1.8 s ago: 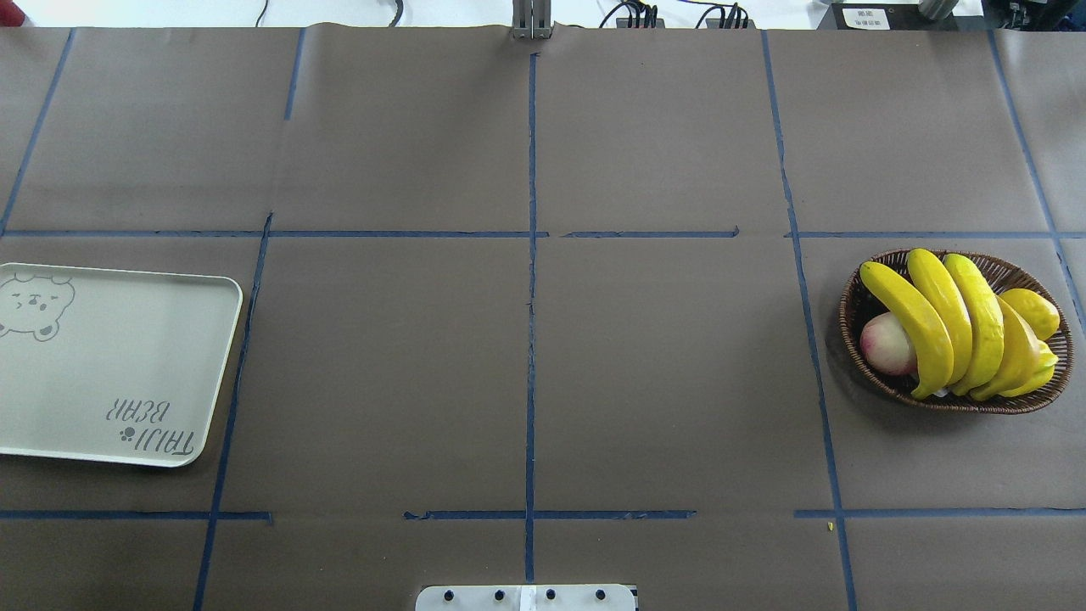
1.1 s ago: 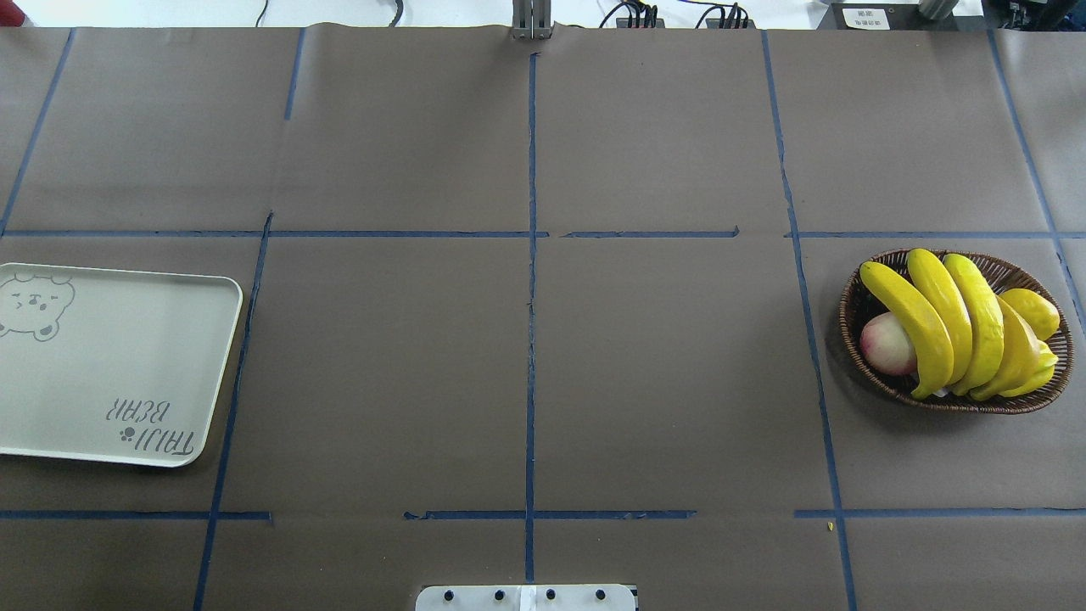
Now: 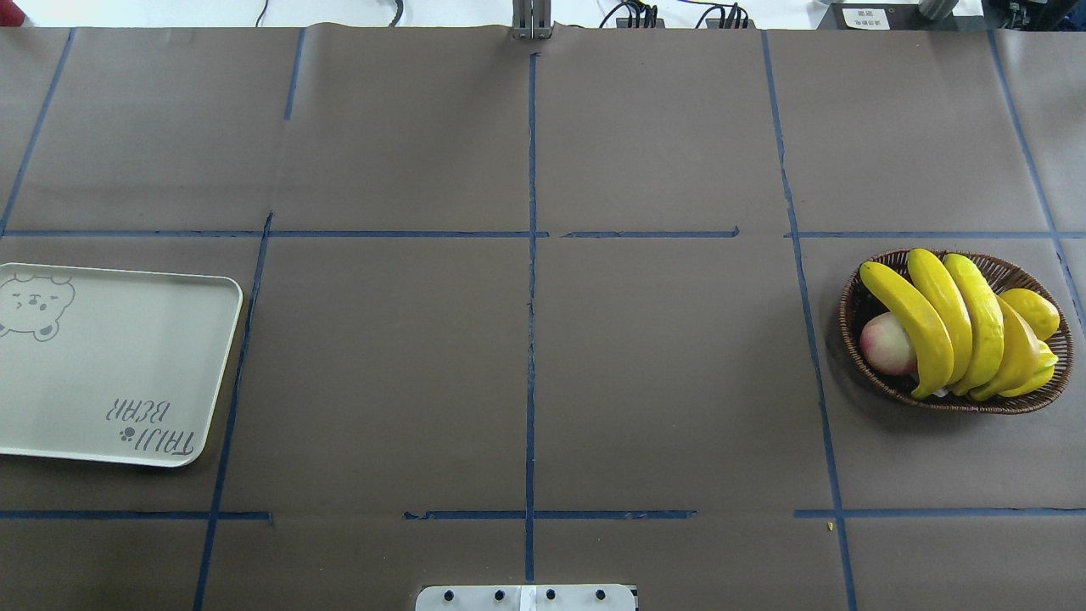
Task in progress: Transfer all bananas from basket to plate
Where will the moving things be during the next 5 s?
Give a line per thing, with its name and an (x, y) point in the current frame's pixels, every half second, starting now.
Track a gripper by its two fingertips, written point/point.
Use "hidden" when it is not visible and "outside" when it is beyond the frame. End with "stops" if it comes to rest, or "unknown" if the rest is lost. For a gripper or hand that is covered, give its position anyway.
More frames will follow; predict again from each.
robot's right gripper: outside outside outside outside (1039, 202)/outside (943, 232)/(1009, 230) (919, 294)/(985, 285) (915, 328)/(976, 314) (920, 332)/(960, 321) (915, 336)/(949, 327) (912, 342)/(947, 333)

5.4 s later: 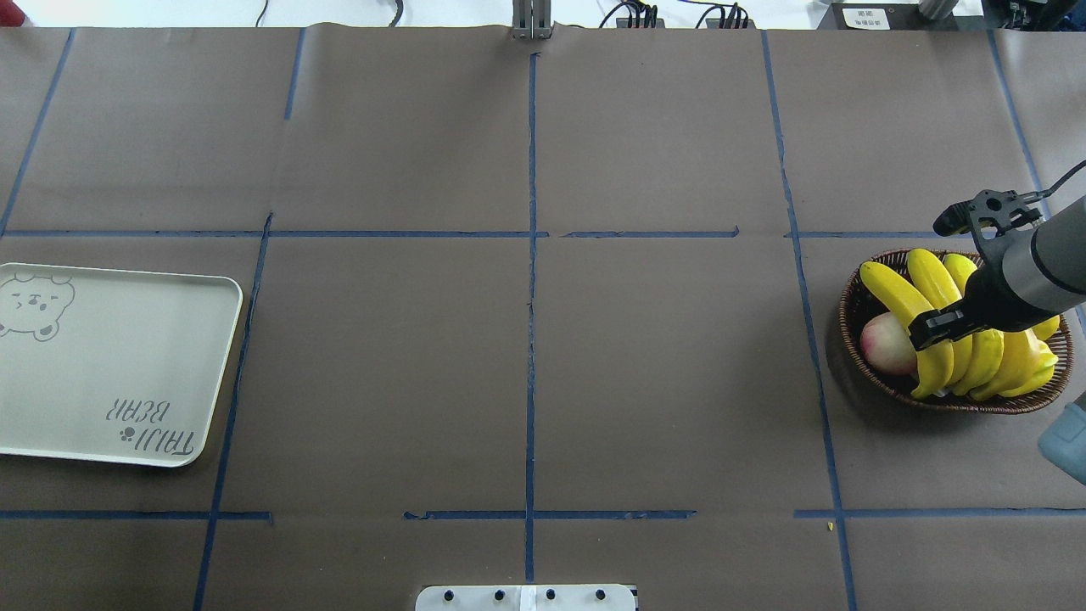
yellow banana: (916, 322) (916, 322) (917, 318) (921, 301) (884, 257) (730, 256) (600, 316) (550, 333) (542, 331) (540, 337) (539, 344)
robot's left gripper: outside outside outside outside outside outside/(28, 202) (144, 204)/(186, 169) (367, 254)/(402, 204) (483, 313)/(520, 260) (525, 337)/(564, 286) (531, 333)/(565, 290)
robot's right gripper: (914, 344)/(948, 335) (916, 345)/(947, 337) (920, 343)/(942, 337) (931, 323)/(954, 317) (892, 275)/(915, 277) (727, 270)/(747, 278) (596, 341)/(617, 344) (547, 357)/(568, 359) (537, 355)/(559, 358) stops

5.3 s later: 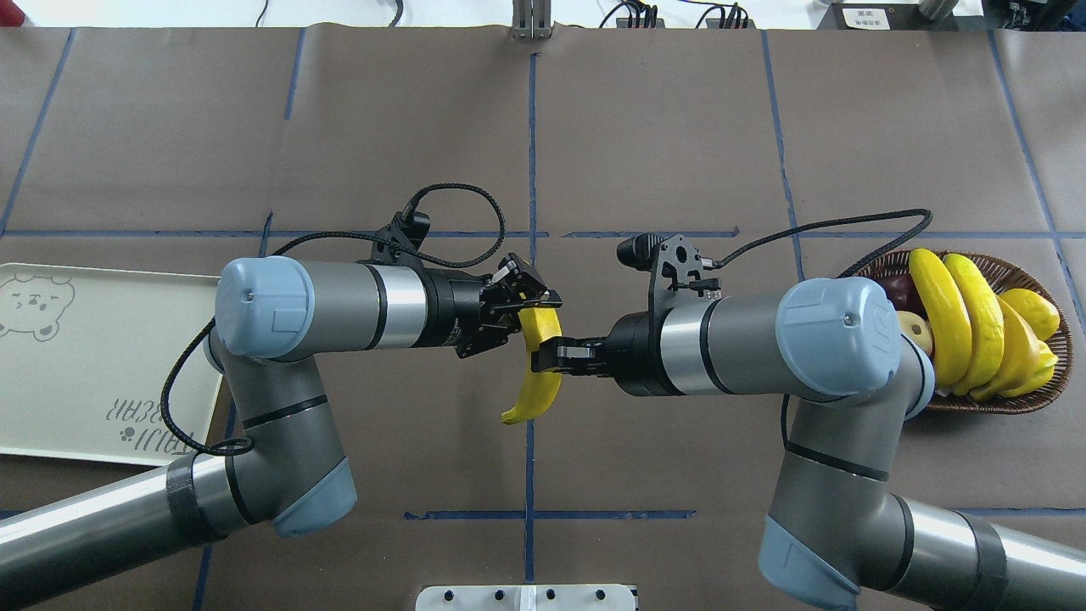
yellow banana: (538, 348) (482, 326) (403, 297) (299, 286) (107, 338) (38, 350) (21, 348) stops
robot's left gripper: (544, 318)/(559, 299) (541, 304)/(554, 287) (488, 271)/(502, 255) (304, 251)/(321, 239) (110, 315)/(131, 311) (45, 333)/(68, 329) (22, 328)/(44, 324) (2, 323)/(55, 317) (15, 309)/(81, 298) (52, 297)/(115, 279) (71, 289)/(131, 268)
robot's right gripper: (533, 363)/(555, 365) (524, 363)/(572, 368) (544, 346)/(606, 354) (643, 273)/(703, 287) (712, 265)/(779, 270) (746, 269)/(814, 269) (750, 269)/(818, 269) (756, 266)/(823, 266) (857, 268)/(924, 261) (956, 293)/(1024, 285) (982, 311)/(1028, 307)

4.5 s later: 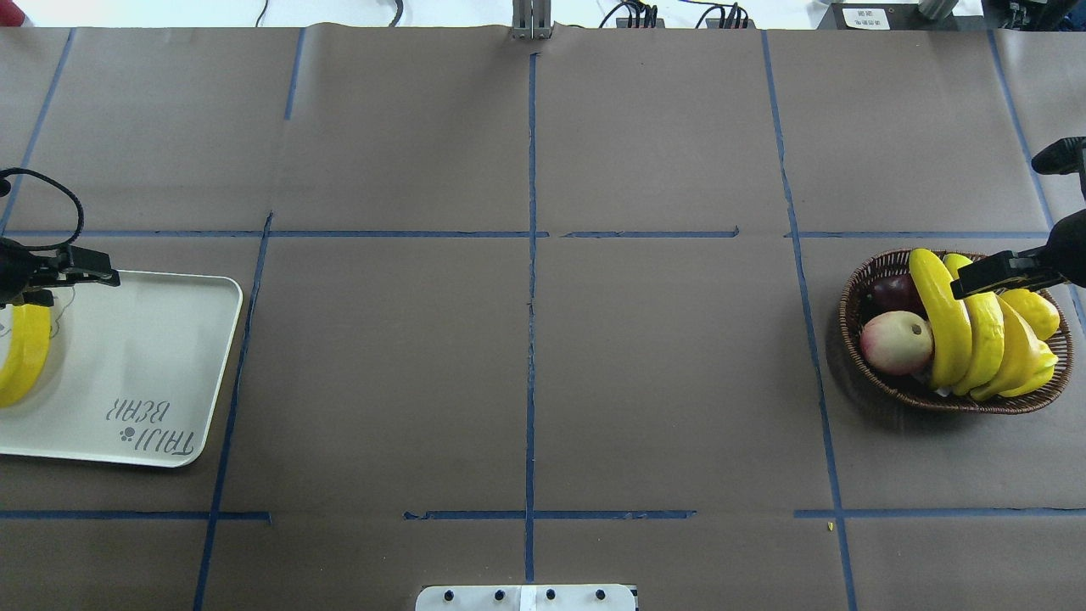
bright yellow banana: (979, 321) (979, 321) (979, 321) (980, 321) (981, 321) (981, 321) (982, 306) (986, 269) (990, 233) (933, 222) (761, 262)
robot's left gripper: (50, 298)/(113, 281) (70, 289)/(130, 268) (79, 284)/(139, 263) (85, 281)/(145, 260) (86, 281)/(145, 260) (87, 279)/(147, 259) (90, 277)/(150, 257) (92, 276)/(151, 256) (93, 276)/(152, 255) (115, 263)/(173, 240) (227, 250)/(275, 215)
robot's right gripper: (954, 291)/(1022, 284) (982, 310)/(1029, 306) (979, 322)/(1020, 317) (973, 328)/(1013, 324) (976, 332)/(1013, 328) (972, 337)/(1007, 333) (972, 341)/(1002, 337) (979, 330)/(1004, 327) (1040, 282)/(1067, 281) (919, 219)/(942, 223) (721, 231)/(746, 238)

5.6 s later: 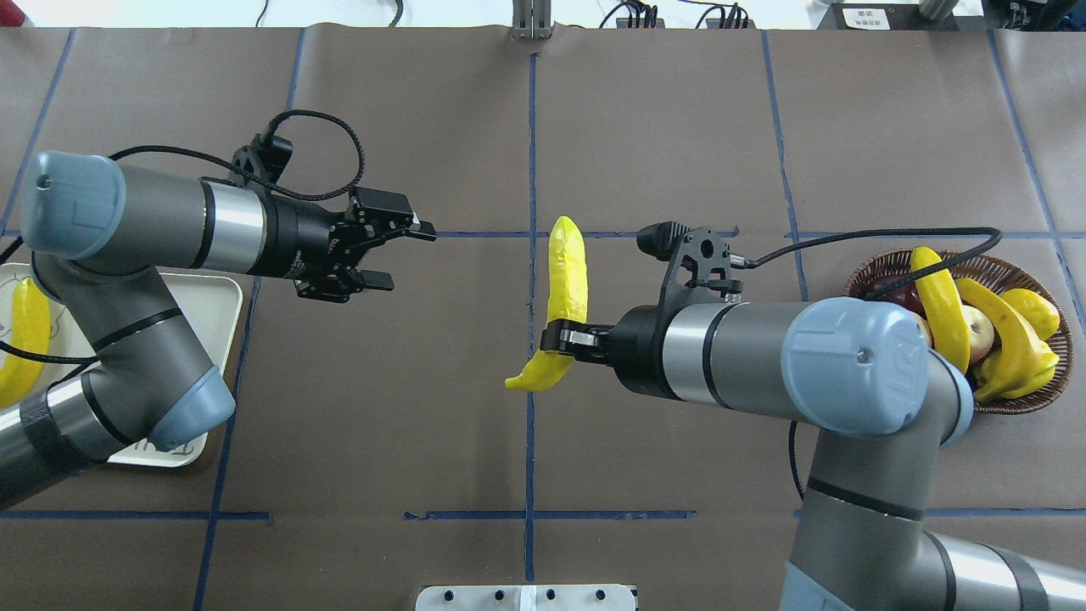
bright yellow banana: (560, 309) (531, 316) (518, 319) (518, 324) (514, 317) (470, 292) (308, 299) (112, 323) (63, 350) (71, 360) (68, 360)
robot's left gripper: (392, 279)/(432, 233) (449, 289)/(489, 240) (495, 312)/(537, 266) (526, 313)/(555, 285) (527, 286)/(543, 270) (498, 266)/(514, 250) (337, 241)/(353, 228) (137, 302)/(156, 298) (73, 327)/(94, 324) (57, 332)/(93, 329) (35, 326)/(93, 318)
robot's right gripper: (543, 339)/(568, 344) (503, 352)/(529, 357) (498, 353)/(524, 357) (499, 356)/(525, 360) (492, 365)/(537, 371) (510, 333)/(579, 348) (648, 245)/(716, 266) (757, 264)/(827, 272) (792, 276)/(862, 280) (798, 275)/(868, 279) (865, 279)/(936, 280)

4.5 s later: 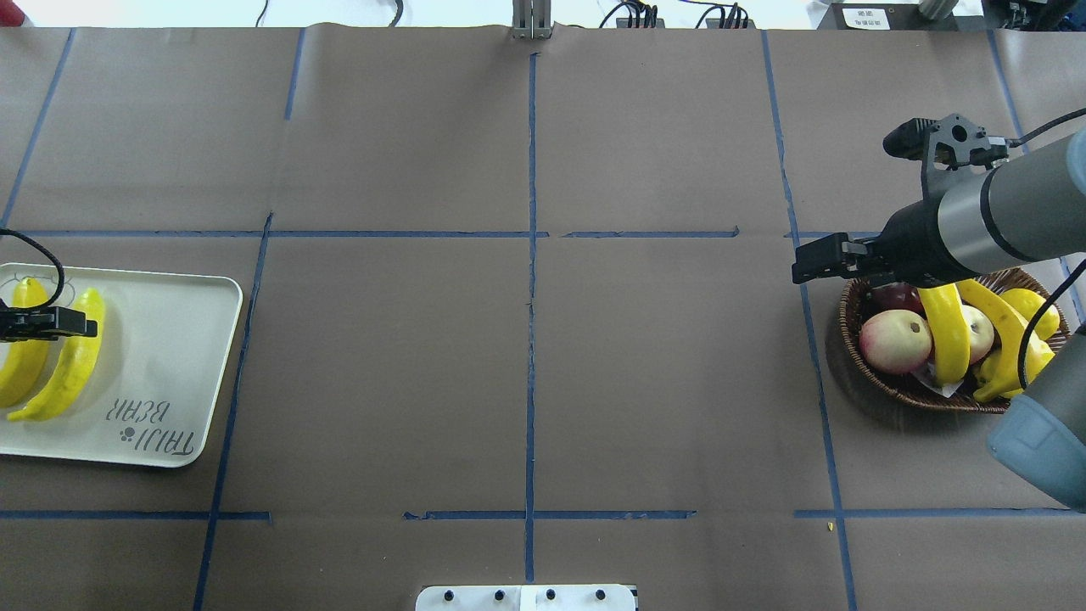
curved dark yellow banana: (1008, 338) (1008, 338) (1008, 338) (1008, 338) (1008, 338) (1008, 338) (1015, 336) (1042, 300) (1050, 230) (870, 215) (690, 199)
robot's left gripper: (58, 332)/(92, 329) (37, 328)/(95, 320) (17, 287)/(72, 271) (22, 277)/(76, 259) (23, 278)/(77, 260) (24, 277)/(78, 259) (27, 272)/(81, 255) (30, 270)/(84, 253) (40, 262)/(93, 244) (119, 234)/(171, 207) (256, 230)/(304, 189)
robot's right gripper: (797, 275)/(867, 280) (857, 277)/(928, 279) (961, 318)/(1030, 313) (1015, 344)/(1073, 349) (1017, 348)/(1075, 359) (1001, 353)/(1053, 362) (1003, 359)/(1039, 365) (1056, 333)/(1078, 336) (1080, 244)/outside (879, 185)/(899, 191) (671, 225)/(693, 230)

